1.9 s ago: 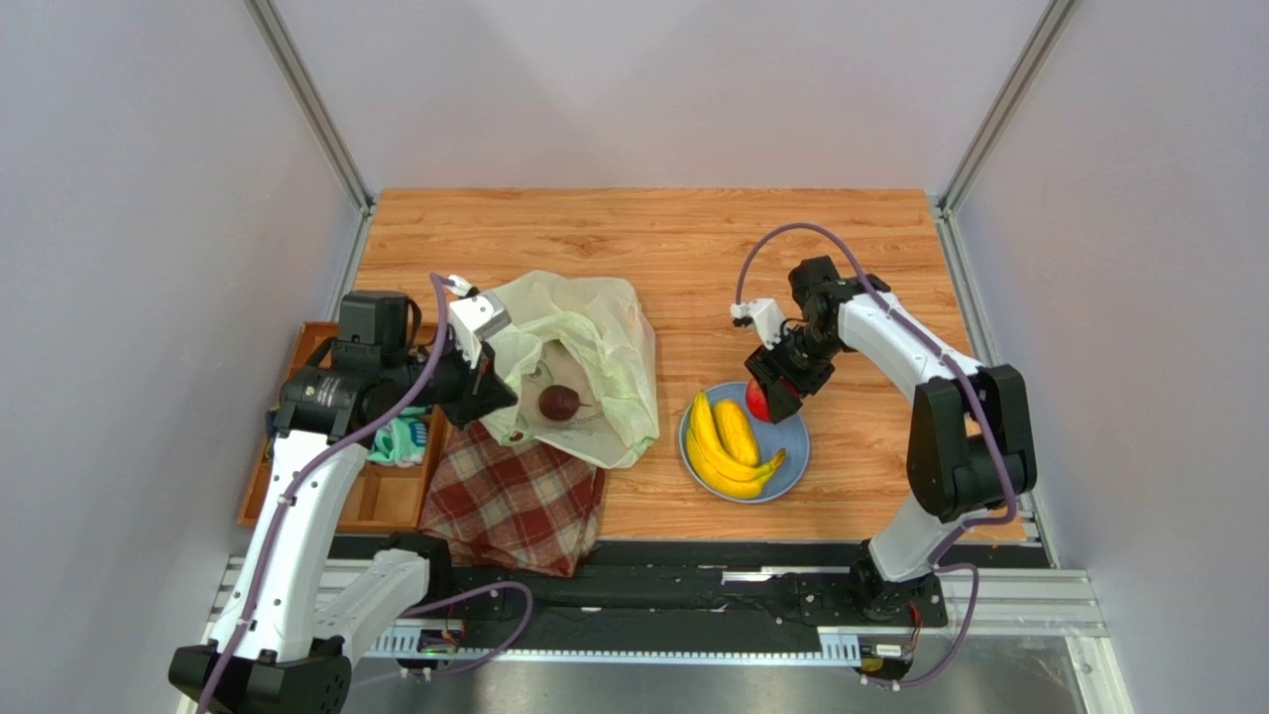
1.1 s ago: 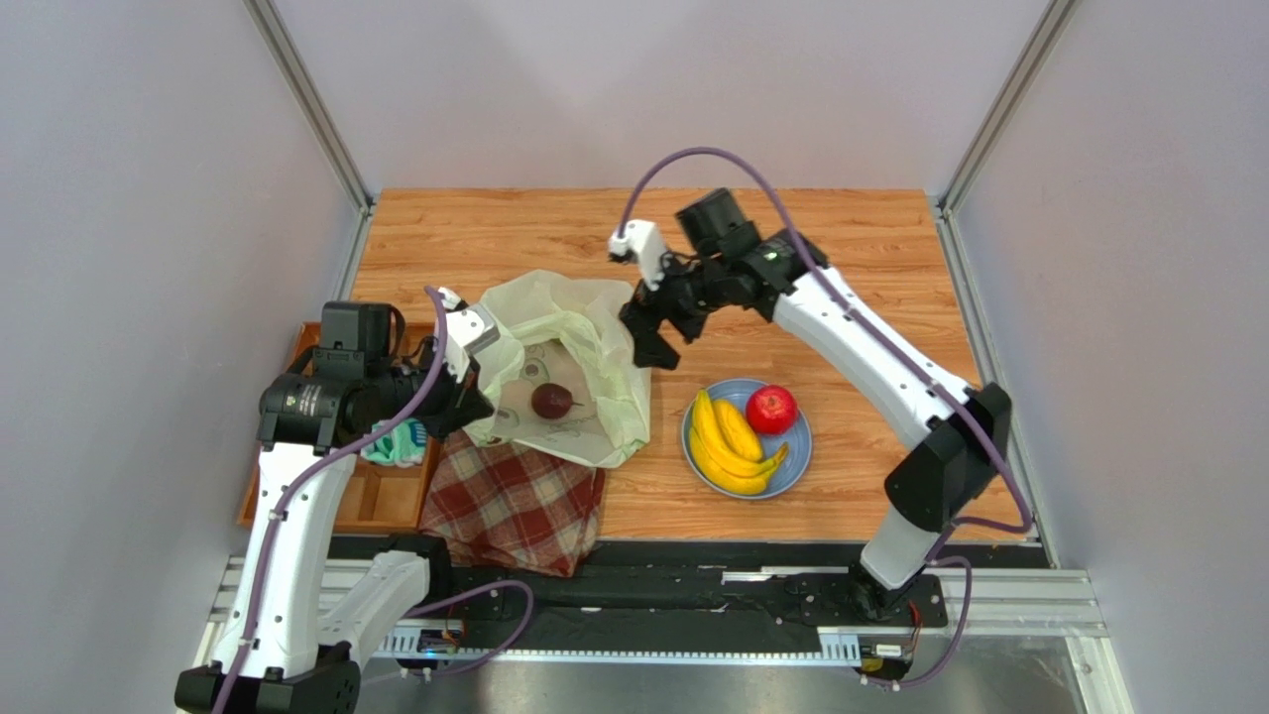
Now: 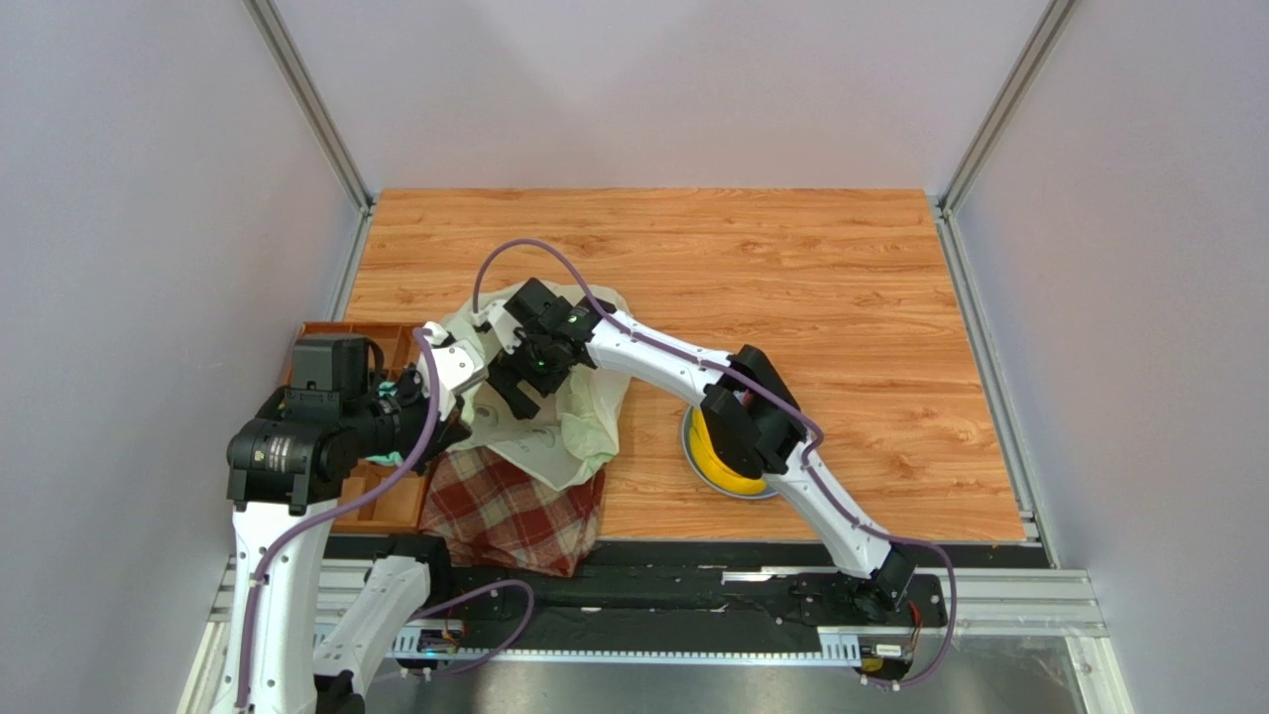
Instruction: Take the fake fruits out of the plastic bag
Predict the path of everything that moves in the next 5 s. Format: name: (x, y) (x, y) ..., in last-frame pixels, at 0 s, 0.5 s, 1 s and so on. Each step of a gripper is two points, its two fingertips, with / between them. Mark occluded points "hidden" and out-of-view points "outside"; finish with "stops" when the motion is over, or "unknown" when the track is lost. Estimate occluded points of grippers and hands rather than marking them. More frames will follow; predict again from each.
pale green plastic bag: (539, 385) (512, 377) (547, 400) (557, 409) (540, 395) (498, 376) (485, 380) (484, 386) (507, 392) (563, 407) (578, 425)
robot's left gripper: (470, 430)/(470, 430) (455, 395)/(455, 395) (480, 440)/(480, 440) (483, 455)/(483, 455) (483, 441)/(483, 441) (487, 431)/(487, 431) (491, 432)/(491, 432) (491, 431)/(491, 431) (478, 449)/(478, 449) (473, 417)/(473, 417) (462, 454)/(462, 454)
robot's right gripper: (520, 414)/(547, 378) (521, 414)/(554, 376) (580, 385)/(616, 342) (572, 420)/(598, 374) (530, 427)/(561, 392) (499, 392)/(540, 361) (460, 400)/(500, 371) (457, 409)/(472, 394) (516, 353)/(534, 331) (581, 413)/(592, 387) (619, 443)/(635, 417)

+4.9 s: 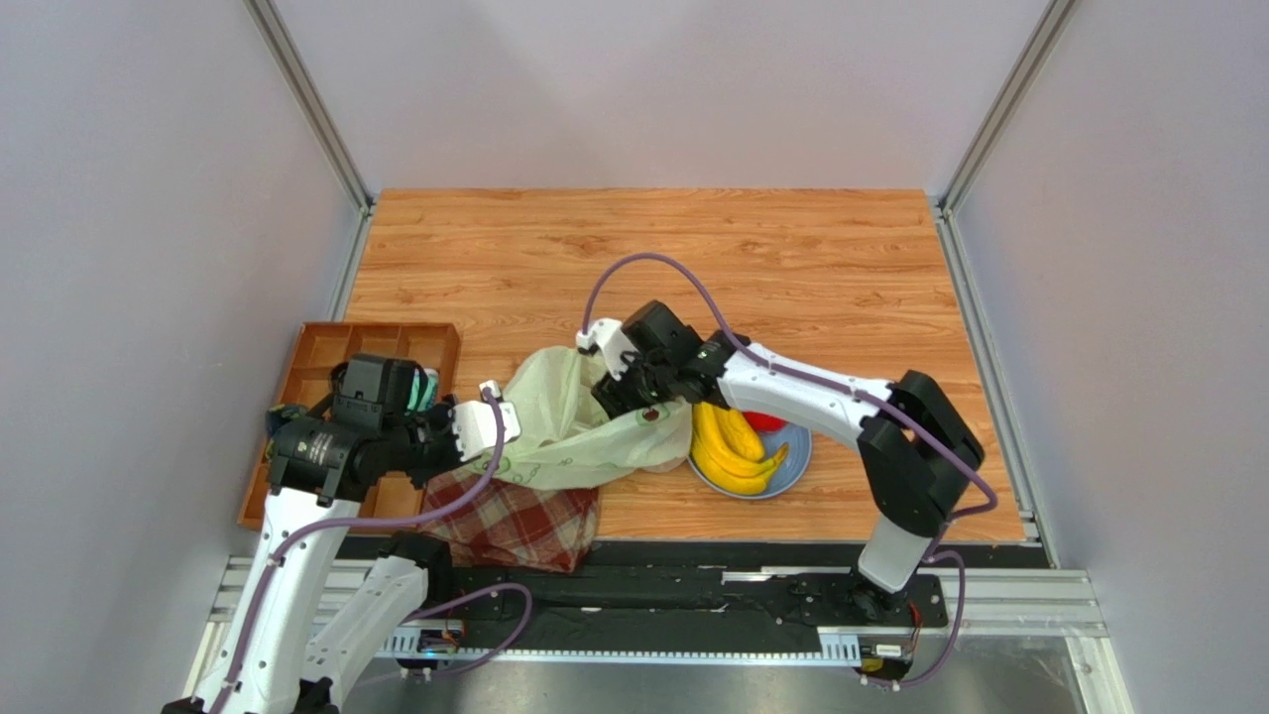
pale green plastic bag: (577, 422) (587, 442) (585, 433) (585, 430) (591, 423) (587, 377) (578, 331) (592, 362) (611, 381) stops
red tomato: hidden hidden hidden hidden hidden hidden (631, 313) (620, 377) (612, 412) hidden (613, 399)
robot's left gripper: (462, 451)/(462, 451) (468, 469)/(468, 469) (475, 464)/(475, 464) (473, 446)/(476, 460) (481, 374)/(510, 426) (526, 363)/(526, 363) (487, 290)/(487, 290) (476, 373)/(496, 397) (555, 411)/(561, 453) (611, 438)/(612, 441) (608, 391)/(612, 405)
robot's right gripper: (615, 434)/(630, 410) (622, 456)/(643, 424) (606, 328)/(618, 311) (713, 376)/(743, 343) (639, 359)/(671, 323) (635, 349)/(635, 349) (650, 271)/(650, 271) (687, 422)/(693, 411) (687, 362)/(696, 347) (718, 330)/(731, 318) (721, 336)/(734, 324)

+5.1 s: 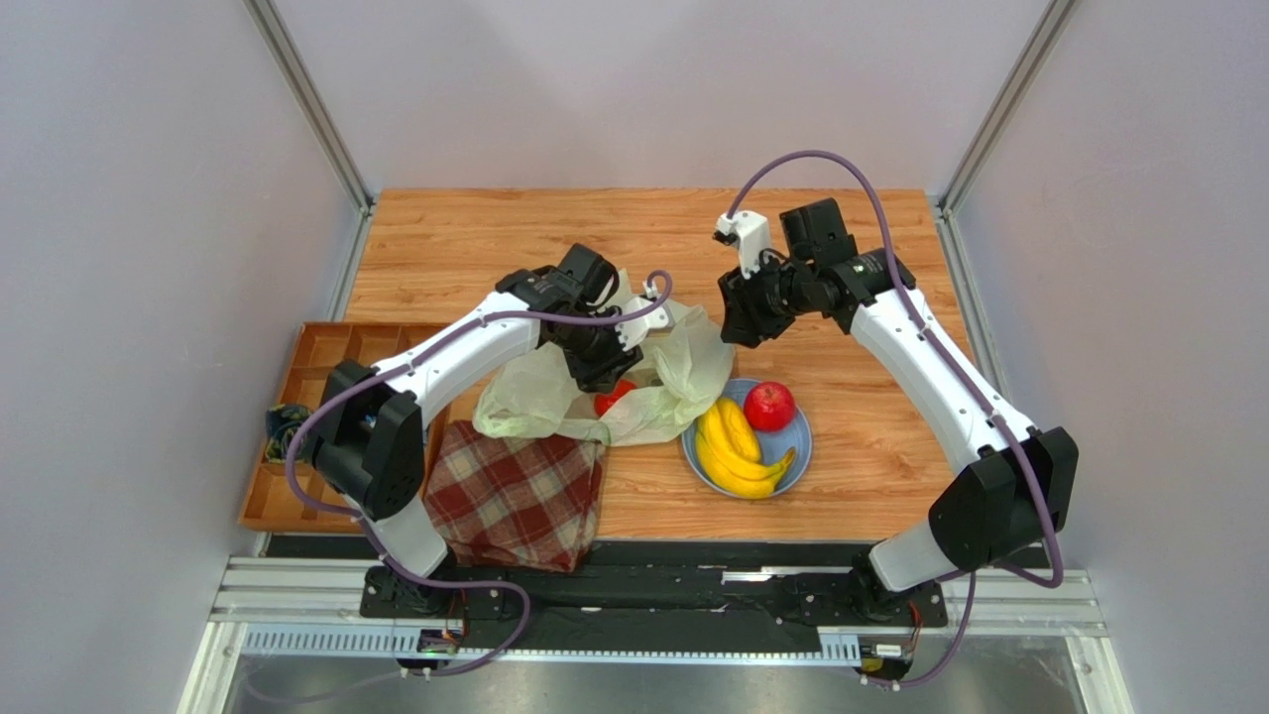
red tomato: (613, 399) (609, 389) (609, 380) (615, 381) (621, 381) hidden (634, 377) hidden (637, 372) stops
robot's left gripper: (606, 375)/(612, 393) (613, 376)/(624, 399) (601, 364)/(620, 381) (608, 373)/(629, 385) (614, 376)/(638, 384) (610, 376)/(634, 376) (609, 384)/(635, 385) (624, 397)/(652, 400) (634, 382)/(666, 382) (643, 384)/(656, 381) (613, 380)/(627, 383)
robot's right gripper: (723, 337)/(737, 326) (726, 344)/(740, 332) (704, 350)/(715, 337) (647, 417)/(650, 401) (648, 432)/(660, 391) (649, 454)/(648, 409) (666, 462)/(664, 449) (671, 463)/(669, 423) (686, 380)/(716, 329) (681, 389)/(713, 341) (663, 410)/(688, 367)

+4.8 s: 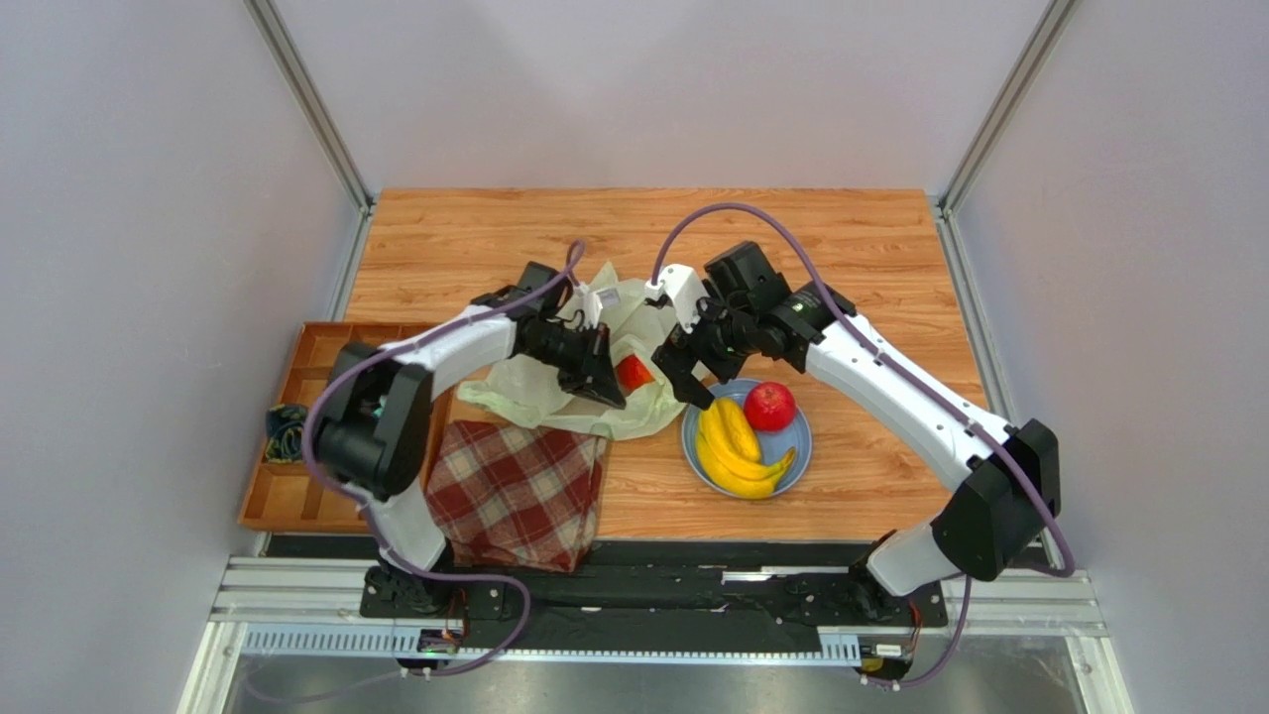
pale green plastic bag: (593, 363) (588, 374) (595, 371) (607, 371) (624, 364) (626, 360) (610, 359) (603, 343) (595, 351) (596, 365) (602, 367)
red tomato: (634, 373) (636, 370) (641, 366) (660, 364) (677, 367) (674, 366) (650, 361) (634, 319) hidden (646, 391) (644, 395)
robot's left gripper: (624, 403)/(625, 403) (568, 335)/(595, 340) (519, 335)/(548, 336) (525, 337)/(553, 338) (527, 340)/(555, 340) (526, 353)/(555, 353) (525, 353)/(555, 354) (539, 357)/(539, 357) (532, 363)/(532, 363) stops
robot's right gripper: (677, 398)/(706, 351) (628, 387)/(637, 374) (608, 373)/(619, 359) (636, 373)/(660, 339) (663, 386)/(687, 351) (682, 395)/(700, 365) (630, 375)/(646, 342) (622, 333)/(645, 298) (618, 342)/(641, 309) (631, 413)/(659, 372) (621, 387)/(638, 364)

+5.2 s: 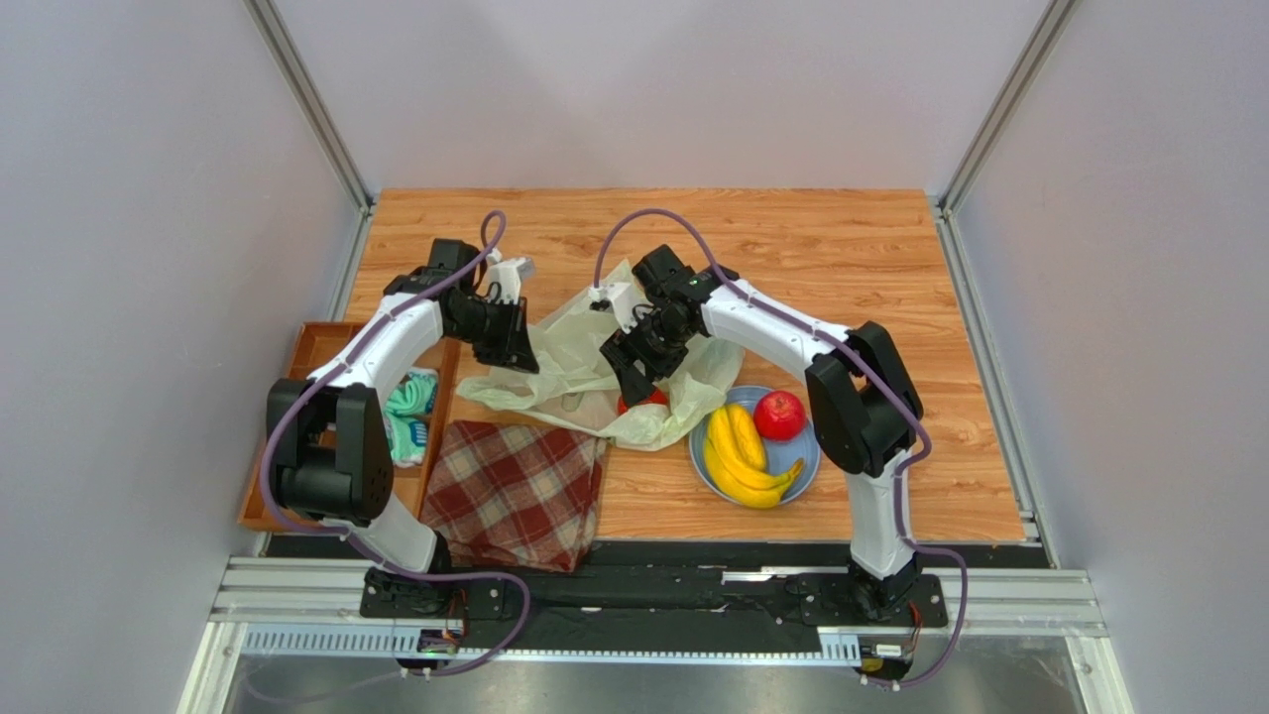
pale green plastic bag: (603, 367) (603, 373) (609, 371) (610, 365) (611, 365) (611, 365) (612, 366) (609, 367) (608, 352) (589, 327) (619, 370)
red tomato: (642, 399) (640, 395) (675, 369) (775, 401) (807, 443) stops
dark purple plum: hidden hidden hidden hidden hidden hidden hidden hidden hidden (611, 337) (621, 384)
robot's left gripper: (538, 370)/(538, 370) (538, 368)/(538, 368) (540, 367)/(540, 367) (543, 366)/(543, 366) (544, 368)/(544, 368) (546, 368)/(546, 368) (531, 340)/(560, 346) (520, 341)/(557, 349) (545, 324)/(545, 324) (538, 286)/(538, 286) (574, 361)/(574, 361)
robot's right gripper: (627, 405)/(647, 382) (631, 417)/(650, 395) (626, 355)/(643, 327) (786, 435)/(804, 401) (794, 464)/(809, 431) (789, 468)/(810, 419) (703, 379)/(727, 329) (657, 385)/(679, 342) (693, 362)/(693, 362) (700, 312)/(700, 312) (687, 376)/(709, 322)

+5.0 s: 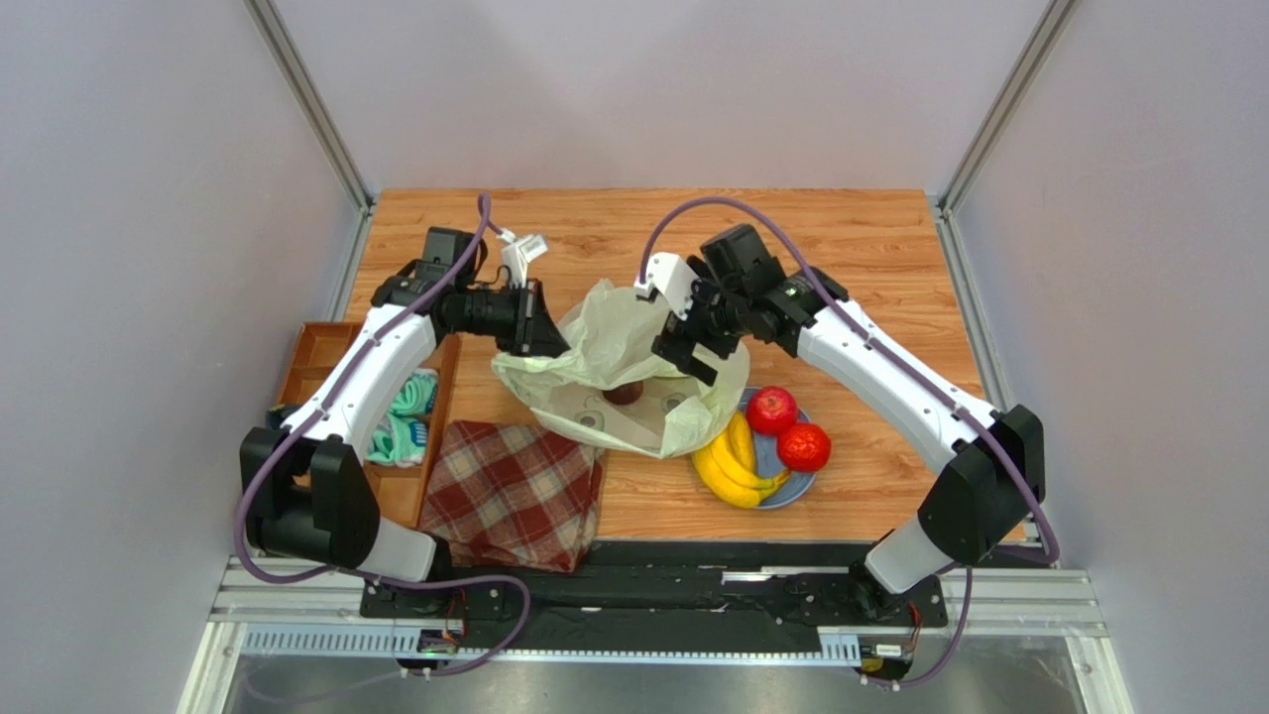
pale green plastic bag: (623, 375) (636, 372) (618, 384) (580, 380) (543, 377) (528, 369) (524, 348) (525, 358) (518, 360) (534, 317) (585, 323)
dark purple plum: (623, 389) (632, 379) hidden hidden hidden hidden hidden hidden (499, 351) (533, 336) (595, 349)
yellow-green fruit: hidden hidden hidden hidden hidden hidden hidden hidden hidden (547, 312) (611, 325)
robot's left gripper: (575, 356)/(575, 356) (590, 329)/(590, 329) (576, 368)/(576, 368) (573, 390)/(573, 390) (571, 393)/(571, 393) (552, 379)/(552, 379) (542, 349)/(542, 349) (530, 382)/(530, 382) (498, 391)/(498, 391) (468, 249)/(468, 249) (522, 381)/(522, 381)
robot's right gripper: (681, 371)/(702, 317) (640, 399)/(640, 386) (617, 393)/(639, 356) (582, 392)/(609, 357) (529, 394)/(554, 369) (569, 377)/(575, 371) (684, 386)/(689, 373) (635, 363)/(661, 339) (555, 363)/(582, 338) (567, 268)/(567, 268) (672, 348)/(682, 336)

